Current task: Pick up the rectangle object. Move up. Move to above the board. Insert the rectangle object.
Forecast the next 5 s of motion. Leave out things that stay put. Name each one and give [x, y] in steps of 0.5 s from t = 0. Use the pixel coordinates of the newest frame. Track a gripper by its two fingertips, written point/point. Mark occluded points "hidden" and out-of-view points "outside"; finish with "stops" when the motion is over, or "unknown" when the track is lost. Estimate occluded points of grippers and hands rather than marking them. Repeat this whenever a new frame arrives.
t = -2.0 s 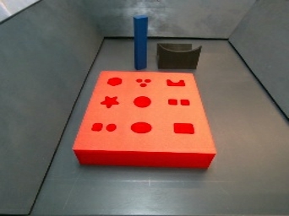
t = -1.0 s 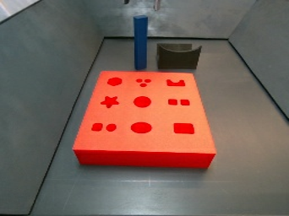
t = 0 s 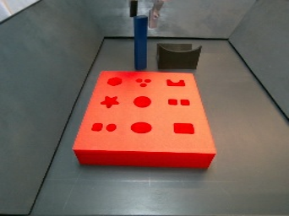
blue rectangular peg: [140, 42] [139, 41] [139, 41] [139, 41] [141, 31] [142, 22] [144, 15] hidden [141, 5] [138, 9] [133, 17]
gripper: [153, 28]/[136, 19] [146, 33]/[136, 28] [144, 32]/[137, 27] [144, 32]/[136, 28] [145, 26]/[137, 22] [145, 6]/[138, 2] outside outside outside outside outside

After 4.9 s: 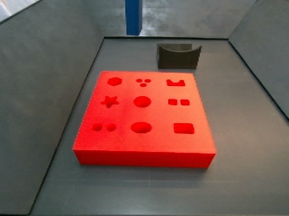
blue rectangular peg: [134, 17] [131, 18] [127, 24] [125, 29] [124, 35] [122, 44] [121, 53] [143, 56] [155, 62] [169, 63] [178, 64]
gripper: outside outside outside outside outside [124, 6]/outside [121, 42]/[119, 30] [144, 43]/[138, 32] [156, 52]/[153, 39] [169, 52]/[167, 40] [179, 52]/[176, 39]

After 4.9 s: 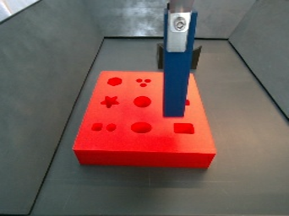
blue rectangular peg: [177, 62] [182, 71] [190, 84] [199, 86] [197, 83] [189, 79] [192, 83] [193, 85] [198, 87] [191, 87] [190, 88]
gripper: [178, 52]/[175, 39] [183, 63]/[180, 50] [193, 80]/[188, 65] [204, 83]/[198, 69] [200, 75]/[195, 61] [189, 73]/[185, 59] [194, 78]/[190, 64] [195, 82]/[191, 68] [202, 81]/[198, 67] [193, 81]/[190, 67] [192, 82]/[188, 68]

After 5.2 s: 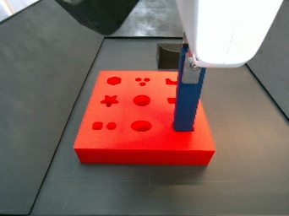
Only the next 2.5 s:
blue rectangular peg: [189, 88] [186, 97] [186, 109] [187, 106] stops
gripper: [191, 84]/[187, 70] [189, 98]/[185, 83] [190, 113]/[187, 97] [190, 110]/[188, 95] stops

